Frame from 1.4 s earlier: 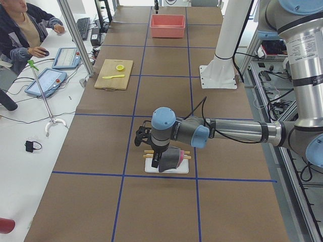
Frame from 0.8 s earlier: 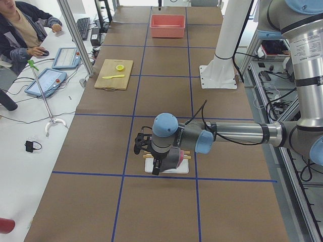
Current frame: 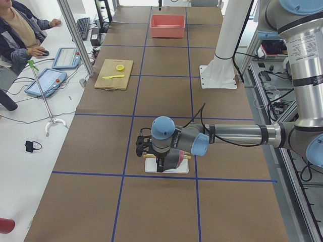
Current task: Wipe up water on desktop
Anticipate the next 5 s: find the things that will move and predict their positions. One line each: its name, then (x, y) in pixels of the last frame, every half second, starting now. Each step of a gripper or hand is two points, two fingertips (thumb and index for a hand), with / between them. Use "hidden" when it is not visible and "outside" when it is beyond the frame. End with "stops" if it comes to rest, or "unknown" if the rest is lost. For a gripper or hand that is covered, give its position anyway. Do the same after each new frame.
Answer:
gray and pink cloth: (171, 159) (171, 159) (171, 159) (171, 159) (171, 159) (170, 158) (170, 158) (171, 157) (169, 149) (157, 108) (156, 91)
hand on the left: (41, 48)/(46, 51) (39, 47)/(42, 50) (36, 46)/(38, 49) (32, 43)/(34, 46) (25, 36)/(28, 40) (23, 34)/(26, 38) (21, 33)/(24, 37) (13, 22)/(13, 22) (6, 12)/(2, 6) (6, 8)/(3, 3) (8, 9)/(5, 4)
hand on the right: (56, 23)/(60, 24) (54, 22)/(58, 23) (53, 22)/(57, 22) (45, 25)/(47, 27) (29, 34)/(29, 40) (27, 38)/(26, 43) (28, 39)/(27, 43) outside outside outside outside
robot's left gripper: (160, 168)/(160, 151) (161, 168)/(162, 151) (164, 163)/(164, 148) (165, 162)/(166, 148) (166, 161)/(166, 149) (166, 157)/(166, 153) (166, 156)/(166, 152) (167, 155)/(167, 154) (167, 143)/(167, 142) (154, 105)/(154, 104) (151, 74)/(151, 73)
robot's right gripper: (161, 11)/(160, 7) (161, 13)/(160, 9) (161, 13)/(160, 10) (161, 13)/(160, 10) (161, 14)/(160, 10) (161, 14)/(160, 11) (161, 14)/(160, 11) (161, 14)/(160, 11) (159, 15)/(158, 11) (154, 23)/(153, 19) (154, 36)/(154, 33)

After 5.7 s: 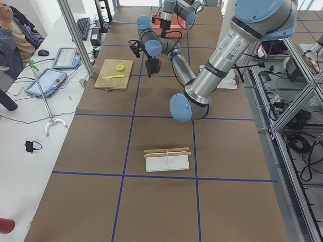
gray and pink cloth: (153, 66) (153, 61) (156, 58) (161, 55) (163, 53) (165, 51) (166, 50) (170, 55) (172, 52) (173, 49) (174, 48)
hand on the left: (10, 10)/(8, 6) outside outside (7, 16)/(2, 16) outside outside outside outside outside (35, 48)/(40, 52) (38, 49)/(43, 53)
hand on the right: (10, 10)/(6, 7) outside outside outside outside outside outside outside outside (30, 47)/(29, 51) (30, 47)/(29, 51)
robot's left gripper: (150, 61)/(149, 60) (150, 57)/(150, 56) (156, 54)/(155, 53) (160, 51)/(160, 51) (161, 51)/(161, 50) (160, 54)/(157, 51) (157, 63)/(148, 54) (159, 73)/(151, 63) (155, 86)/(148, 74) (148, 108)/(146, 95) (145, 129)/(146, 115)
robot's right gripper: (163, 48)/(162, 46) (166, 51)/(164, 48) (166, 51)/(162, 47) (167, 52)/(162, 48) (166, 52)/(165, 51) (166, 50)/(166, 50) (166, 51)/(166, 51) (172, 55)/(172, 55) (174, 50)/(174, 50) (174, 45)/(175, 44) (176, 49)/(176, 49)

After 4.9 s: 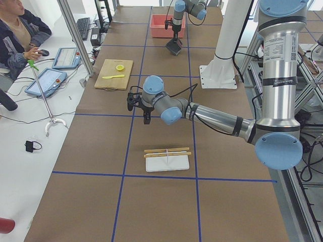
gray and pink cloth: (174, 47) (174, 51) (174, 55) (174, 54) (172, 47) (171, 44) (171, 43) (170, 41) (169, 33) (169, 23) (168, 13)
robot's left gripper: (145, 126)/(146, 111) (146, 139)/(148, 124) (148, 158)/(152, 143) (151, 167)/(155, 152) stops
robot's right gripper: (175, 46)/(175, 46) (178, 60)/(178, 60) (176, 62)/(176, 62) (173, 47)/(173, 46) (173, 45)/(173, 44) (176, 61)/(176, 61) (174, 64)/(174, 63) (171, 43)/(171, 43) (169, 21)/(169, 21) (168, 7)/(168, 7) (169, 6)/(168, 6)

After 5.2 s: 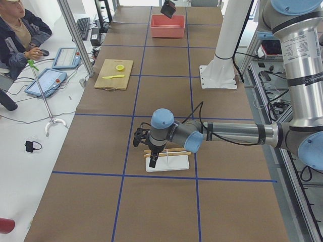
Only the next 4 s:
gray and pink cloth: (168, 9) (168, 14) (167, 20) (167, 24) stops
hand on the left: (39, 49)/(44, 52) (39, 49)/(44, 52) (39, 49)/(44, 52) (38, 48)/(43, 52) (36, 48)/(40, 51) (34, 48)/(37, 51) (31, 49)/(34, 52) (29, 53)/(32, 55) (26, 56)/(29, 58)
robot's left gripper: (152, 165)/(156, 150) (152, 164)/(156, 149) (153, 164)/(157, 148) (154, 164)/(156, 148) (155, 165)/(158, 149) (158, 169)/(162, 153) (162, 174)/(165, 157) (160, 175)/(162, 158) (158, 176)/(163, 160)
robot's right gripper: (169, 7)/(169, 7) (170, 10)/(168, 5) (168, 10)/(166, 5) (162, 13)/(161, 8) stops

